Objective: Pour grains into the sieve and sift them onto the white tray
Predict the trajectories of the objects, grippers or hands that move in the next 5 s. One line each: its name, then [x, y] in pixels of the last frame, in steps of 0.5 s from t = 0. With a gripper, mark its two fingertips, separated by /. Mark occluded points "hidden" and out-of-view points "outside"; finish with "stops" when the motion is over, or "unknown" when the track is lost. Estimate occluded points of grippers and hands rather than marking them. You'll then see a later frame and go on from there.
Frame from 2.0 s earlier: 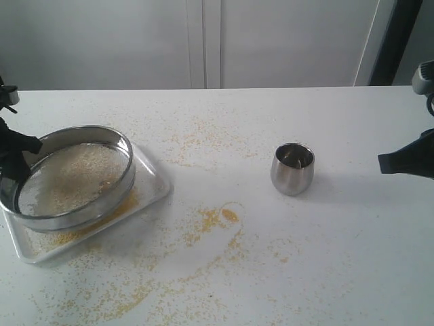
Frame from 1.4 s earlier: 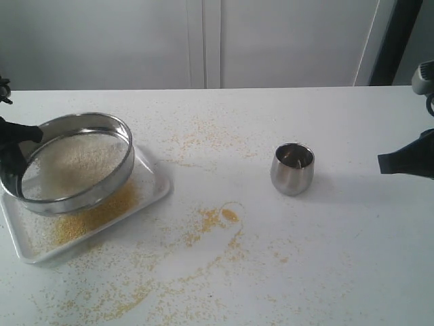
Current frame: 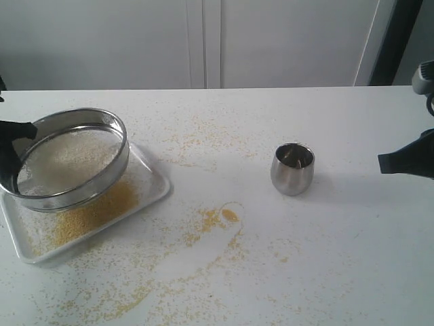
round metal sieve: [62, 160] [63, 175] [61, 158] [54, 160] [46, 162] [41, 165] [38, 168] [35, 169] [33, 169] [35, 165] [56, 154]
robot's left gripper: [9, 160]/[16, 158] [10, 156]/[16, 156] [3, 163]/[9, 160] outside/[3, 168] [6, 162]/[11, 159] [6, 165]/[12, 164] [20, 160]/[26, 158] [10, 158]/[16, 157] outside [7, 152]/[13, 151] [31, 160]/[36, 159]

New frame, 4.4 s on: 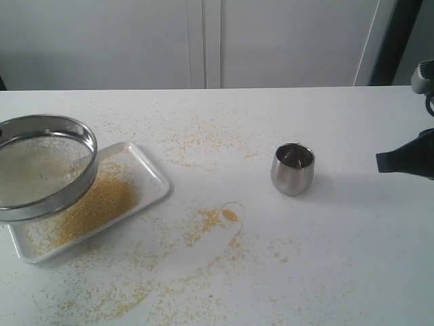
round metal sieve: [31, 168] [50, 153] [80, 158] [56, 156] [41, 146] [57, 164] [62, 138] [35, 142] [16, 162] [51, 172] [101, 187]
robot's left gripper: outside [4, 149]/[9, 148] [7, 142]/[13, 141] [5, 155]/[11, 155] [11, 150]/[16, 149] outside [7, 133]/[13, 132] outside outside outside/[0, 138] [64, 156]/[70, 157]

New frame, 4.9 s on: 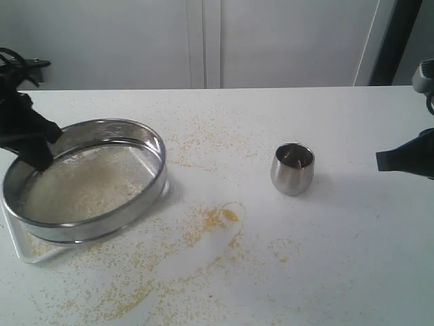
round metal sieve: [85, 181] [167, 208] [213, 204] [227, 204] [223, 209] stops
white rectangular tray: [83, 199] [83, 199] [83, 199] [83, 199] [83, 199] [74, 199] [68, 198] stops
robot's left gripper: [42, 153]/[48, 153] [128, 164]/[133, 165] [171, 164]/[176, 165] [184, 167]/[189, 168] [183, 172]/[188, 173] [182, 174]/[188, 176] [165, 173]/[207, 183] [164, 171]/[203, 181] [175, 161]/[180, 163] [163, 143]/[166, 144] [132, 147]/[134, 148]

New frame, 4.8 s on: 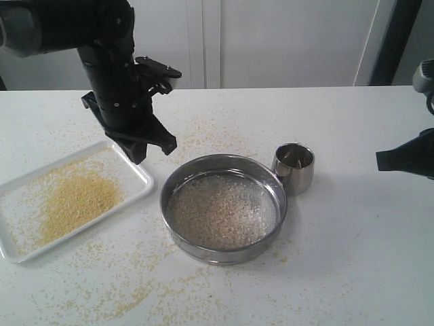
robot's left gripper: [145, 147]/[147, 148] [114, 147]/[116, 148] [95, 145]/[98, 146] [69, 133]/[72, 134] [65, 129]/[68, 130] [35, 65]/[38, 66] outside outside outside stops

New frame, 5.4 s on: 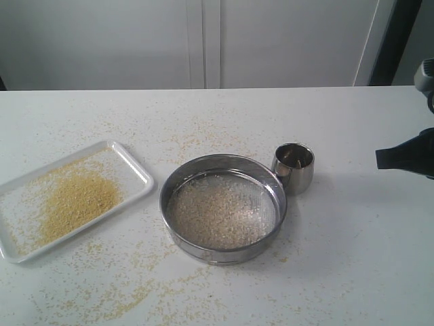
robot's right gripper: [410, 155]/[410, 155] [410, 155]/[410, 155] [410, 155]/[410, 155] [410, 155]/[410, 155] [410, 155]/[410, 155] [410, 155]/[410, 155] [417, 140]/[417, 140] outside outside outside outside

